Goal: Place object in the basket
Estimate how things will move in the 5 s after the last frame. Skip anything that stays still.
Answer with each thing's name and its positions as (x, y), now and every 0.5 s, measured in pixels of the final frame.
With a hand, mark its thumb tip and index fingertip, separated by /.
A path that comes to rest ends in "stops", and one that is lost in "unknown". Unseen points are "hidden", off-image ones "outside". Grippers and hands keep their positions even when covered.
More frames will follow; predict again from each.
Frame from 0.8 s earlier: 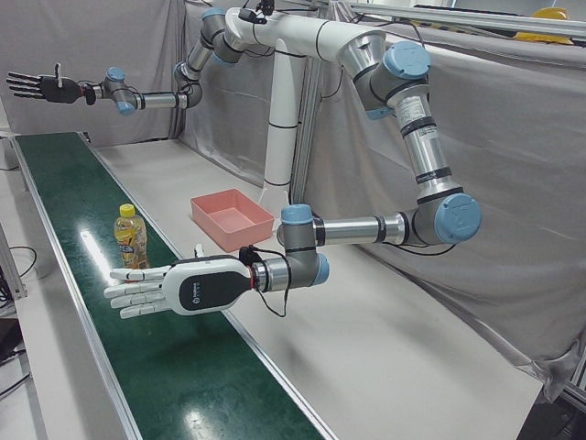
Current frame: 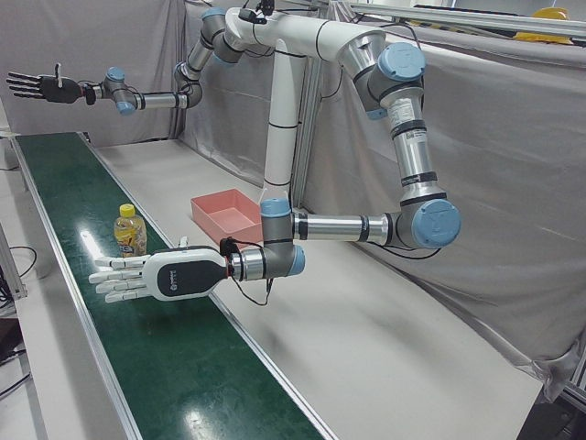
yellow-capped drink bottle: (132, 244) (132, 244) (132, 244) (131, 241) (130, 237) (129, 233) (139, 217) (156, 193) (174, 177) (191, 173) (209, 169)
right robot hand: (185, 237)/(94, 261) (177, 234)/(88, 256) (170, 230)/(82, 251) (162, 229)/(88, 245) (155, 228)/(97, 238) (147, 228)/(107, 232) (155, 214)/(124, 215) (170, 193)/(143, 193) (186, 177)/(163, 177) (202, 173)/(182, 173) (219, 169)/(200, 169)

